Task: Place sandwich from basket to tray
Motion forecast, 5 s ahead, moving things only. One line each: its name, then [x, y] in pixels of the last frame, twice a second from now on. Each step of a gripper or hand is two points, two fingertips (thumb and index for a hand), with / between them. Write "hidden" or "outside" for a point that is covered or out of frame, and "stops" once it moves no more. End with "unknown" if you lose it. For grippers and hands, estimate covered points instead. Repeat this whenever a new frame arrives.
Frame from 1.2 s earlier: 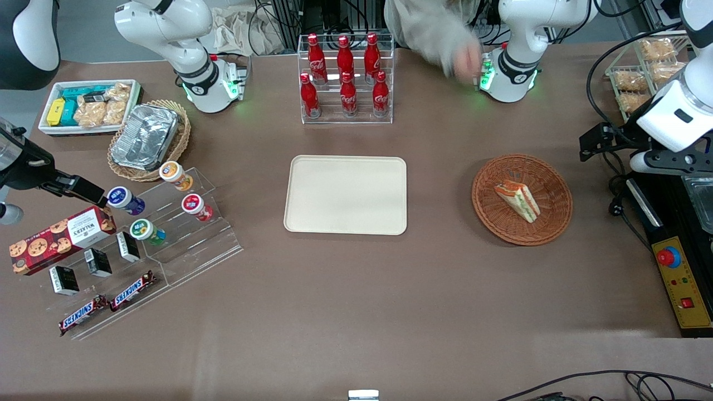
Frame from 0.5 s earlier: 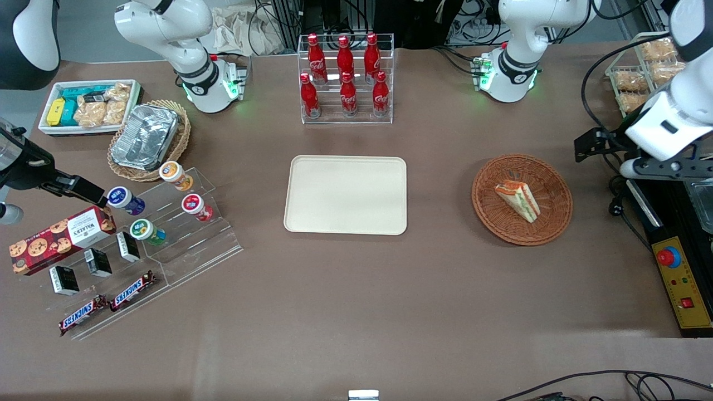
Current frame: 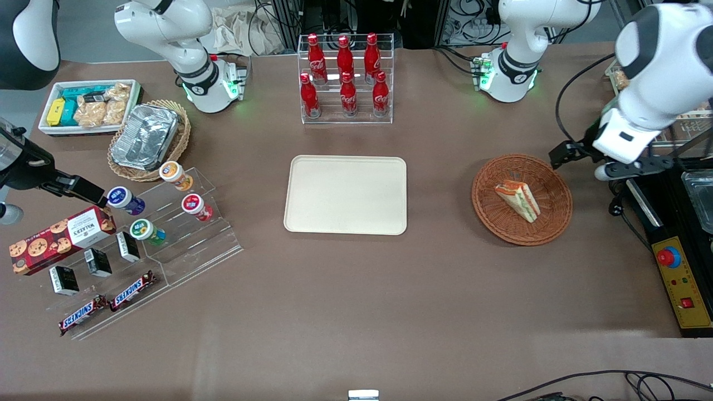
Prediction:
wrapped triangular sandwich: [518, 200] [518, 200] [518, 200] [518, 200] [518, 200] [518, 200] [519, 200] [528, 196] [555, 169] [561, 155] [548, 151]
human hand: outside outside outside outside outside [451, 8]/[449, 13] [466, 4]/[463, 10] outside outside outside [350, 10]/[351, 18]
gripper: [553, 166]/[589, 160] [537, 182]/[563, 167] [523, 196]/[543, 179] [518, 201]/[536, 182] [517, 204]/[535, 184] [515, 204]/[531, 186] [513, 203]/[523, 190] [525, 194]/[529, 189] [560, 167]/[565, 164] [571, 138]/[578, 136] [551, 139]/[558, 137]

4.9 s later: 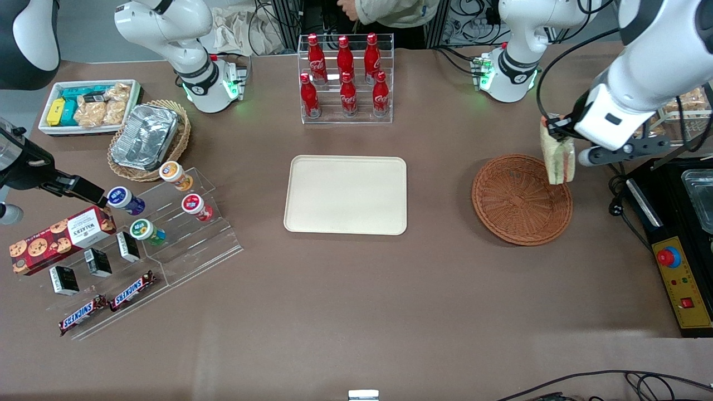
wrapped triangular sandwich: [558, 150] [511, 155] [463, 168] [425, 183] [402, 199] [390, 206] [385, 204] stops
human hand: [353, 11]/[354, 19] [336, 6]/[338, 13] outside outside outside outside outside outside outside outside outside
gripper: [558, 139]/[564, 137] [509, 140]/[516, 139] [447, 147]/[453, 147] [416, 166]/[421, 166] [396, 184]/[401, 184] [384, 195]/[389, 195] [381, 192]/[384, 192] [380, 196]/[404, 197] [427, 195]/[461, 191] [479, 200]/[514, 191] [536, 189]/[574, 184]

